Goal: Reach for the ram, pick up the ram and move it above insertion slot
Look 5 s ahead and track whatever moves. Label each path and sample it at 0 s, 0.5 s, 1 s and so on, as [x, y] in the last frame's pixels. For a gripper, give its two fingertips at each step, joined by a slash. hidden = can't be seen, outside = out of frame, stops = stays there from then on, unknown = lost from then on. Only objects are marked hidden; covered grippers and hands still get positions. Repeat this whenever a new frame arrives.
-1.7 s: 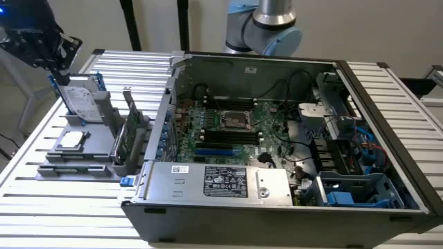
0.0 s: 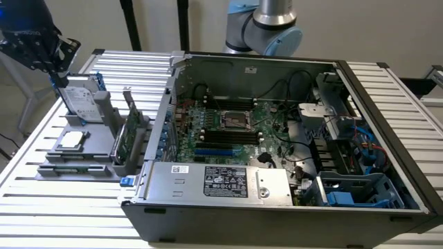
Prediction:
gripper: [65, 84]/[64, 84] [60, 92]/[59, 92] [55, 101]/[55, 101] [51, 113]/[50, 113] [49, 116]/[49, 116] stops

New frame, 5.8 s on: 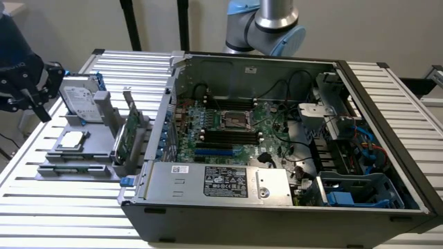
gripper: [47, 119]/[47, 119] [47, 119]/[47, 119] [47, 120]/[47, 120] [48, 120]/[47, 120] [48, 121]/[47, 121] [48, 122]/[48, 122] [48, 122]/[48, 123] [49, 123]/[48, 124] [49, 124]/[49, 125] stops

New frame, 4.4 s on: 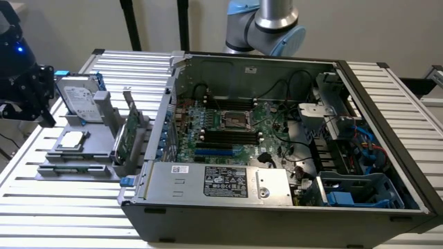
gripper: [50, 125]/[50, 126] [51, 127]/[51, 127] [52, 128]/[52, 129] [52, 129]/[52, 129] [53, 127]/[51, 132] [55, 125]/[50, 136] [57, 128]/[52, 140] [59, 132]/[54, 143] [61, 135]/[56, 146] [63, 139]/[58, 150] [64, 142]/[60, 153]

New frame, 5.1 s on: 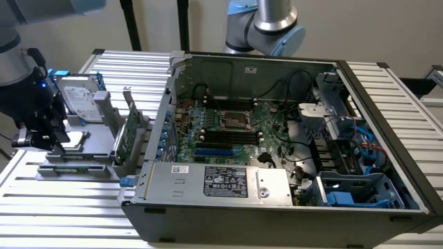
gripper: [65, 143]/[60, 154] [66, 146]/[62, 157] [68, 149]/[64, 160] [70, 153]/[66, 164] [73, 155]/[69, 166] [75, 158]/[71, 169] [77, 160]/[73, 171] [78, 163]/[74, 173] [79, 164]/[75, 175] [78, 168]/[77, 171] [77, 169]/[77, 170]

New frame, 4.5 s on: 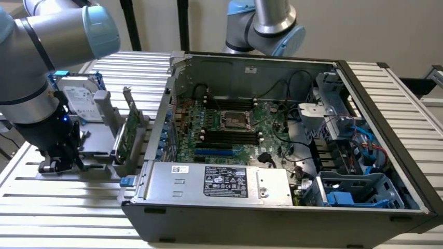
green RAM stick: [73, 170] [70, 166] [67, 162] [65, 158] [63, 152] [64, 146] [68, 139] [73, 131] [80, 123] [88, 115] [96, 107]
gripper: [78, 168]/[77, 171] [77, 169]/[77, 170] [75, 165]/[74, 166] [72, 159]/[71, 160] [69, 153]/[69, 155] [70, 147]/[69, 148] [75, 140]/[74, 141] [82, 132]/[82, 133] [92, 124]/[91, 125] [101, 114]/[101, 116] [111, 105]/[110, 106]

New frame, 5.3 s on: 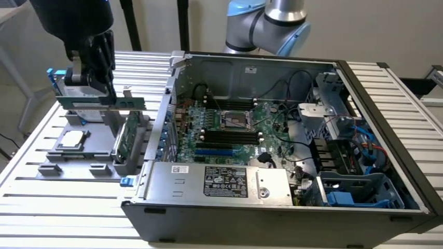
green RAM stick: [101, 103] [111, 101] [124, 99] [137, 98] [151, 96] [165, 94] [179, 92] [188, 89] [196, 86] [204, 82] [209, 80]
gripper: [116, 102]/[116, 104] [125, 100]/[125, 101] [137, 98]/[137, 99] [151, 97]/[151, 98] [165, 95]/[165, 97] [179, 94]/[179, 95] [192, 93]/[192, 94] [201, 90]/[201, 91] [209, 86]/[209, 87] [216, 82]/[216, 83] [222, 79]/[223, 80]

